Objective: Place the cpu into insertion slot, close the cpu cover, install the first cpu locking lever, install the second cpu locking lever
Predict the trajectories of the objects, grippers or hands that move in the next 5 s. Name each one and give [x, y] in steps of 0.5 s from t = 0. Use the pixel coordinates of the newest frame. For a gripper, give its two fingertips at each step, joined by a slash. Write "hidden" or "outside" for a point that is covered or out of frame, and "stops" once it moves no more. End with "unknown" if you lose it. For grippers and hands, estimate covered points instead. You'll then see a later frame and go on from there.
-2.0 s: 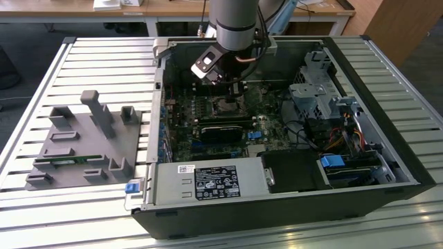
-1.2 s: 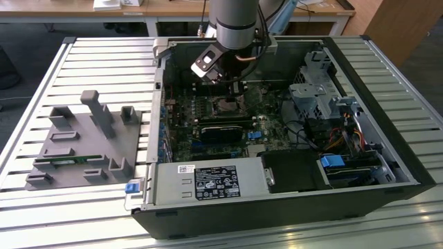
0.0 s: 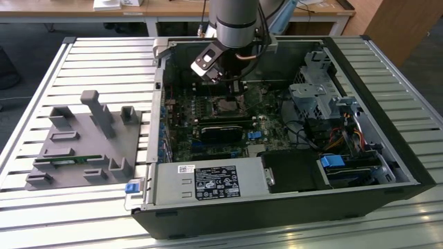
gripper: [230, 105]/[230, 104] [230, 103]/[230, 102] [231, 100]/[231, 100] [231, 97]/[231, 97] [231, 98]/[231, 98] [231, 98]/[231, 98] [232, 98]/[232, 98] [234, 98]/[234, 98] stops

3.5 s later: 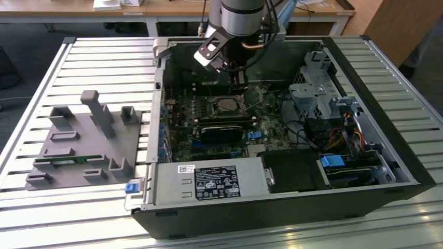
gripper: [234, 98]/[234, 98] [236, 98]/[236, 98] [236, 98]/[236, 98] [237, 98]/[237, 98] [238, 97]/[238, 97] [242, 97]/[241, 97] [243, 97]/[243, 97] stops

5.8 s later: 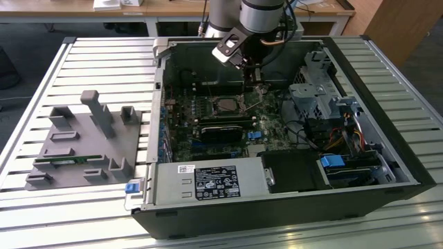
gripper: [247, 96]/[247, 96] [248, 96]/[248, 96] [250, 96]/[250, 95] [253, 96]/[252, 95] [256, 95]/[256, 95] [257, 94]/[257, 94] [259, 94]/[259, 94] [262, 94]/[262, 94] [263, 94]/[263, 93] stops

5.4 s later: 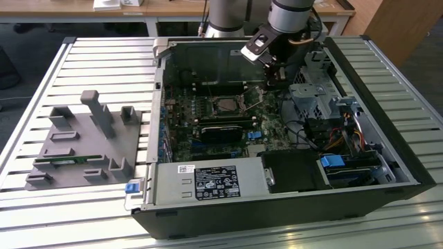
gripper: [267, 94]/[267, 94] [268, 94]/[268, 94] [268, 95]/[268, 95] [267, 97]/[267, 96] [267, 97]/[266, 97] [264, 97]/[264, 97] [263, 97]/[263, 97] [263, 97]/[263, 97] [262, 97]/[262, 97] [261, 97]/[261, 97] [259, 98]/[259, 97]

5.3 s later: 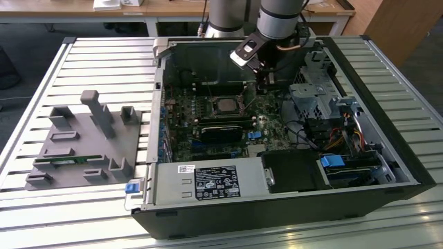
metal cpu locking lever: [250, 102] [249, 102] [248, 102] [246, 102] [245, 102] [243, 102] [242, 102] [240, 102] stops
gripper: [258, 98]/[258, 98] [256, 98]/[256, 98] [255, 98]/[255, 98] [252, 98]/[252, 98] [250, 98]/[250, 98] [247, 98]/[247, 98] [245, 99]/[245, 98] [242, 99]/[242, 99] [240, 99]/[240, 99] stops

